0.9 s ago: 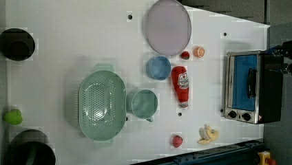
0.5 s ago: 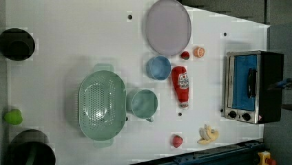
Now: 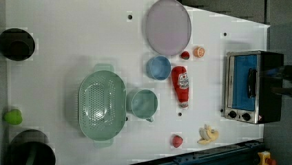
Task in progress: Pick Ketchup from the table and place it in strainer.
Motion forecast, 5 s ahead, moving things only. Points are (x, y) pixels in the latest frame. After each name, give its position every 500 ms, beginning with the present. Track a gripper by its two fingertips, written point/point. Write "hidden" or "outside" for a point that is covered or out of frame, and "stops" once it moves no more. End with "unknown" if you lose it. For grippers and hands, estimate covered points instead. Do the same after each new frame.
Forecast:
red ketchup bottle: (181, 86) (181, 86) (181, 86) (181, 86) (181, 85) (183, 84) (197, 84) (221, 82) (184, 97) (146, 107) (121, 112)
black two-finger gripper: (260, 74)/(271, 90) (230, 79)/(243, 89) (200, 84)/(214, 87) (183, 86)/(197, 87) (175, 88)/(187, 89) (176, 87)/(187, 88) (190, 88)/(200, 89) (211, 86)/(223, 88) (174, 101)/(187, 103) (135, 109)/(148, 110) (110, 114)/(123, 115)

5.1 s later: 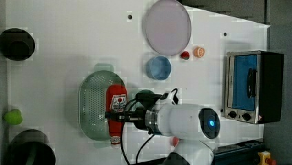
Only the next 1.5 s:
red ketchup bottle: (116, 113) (96, 110) (100, 110) (104, 109)
black two-finger gripper: (105, 115)/(119, 115) (102, 111)/(121, 112) (151, 93)/(170, 100) (200, 74)/(219, 89)

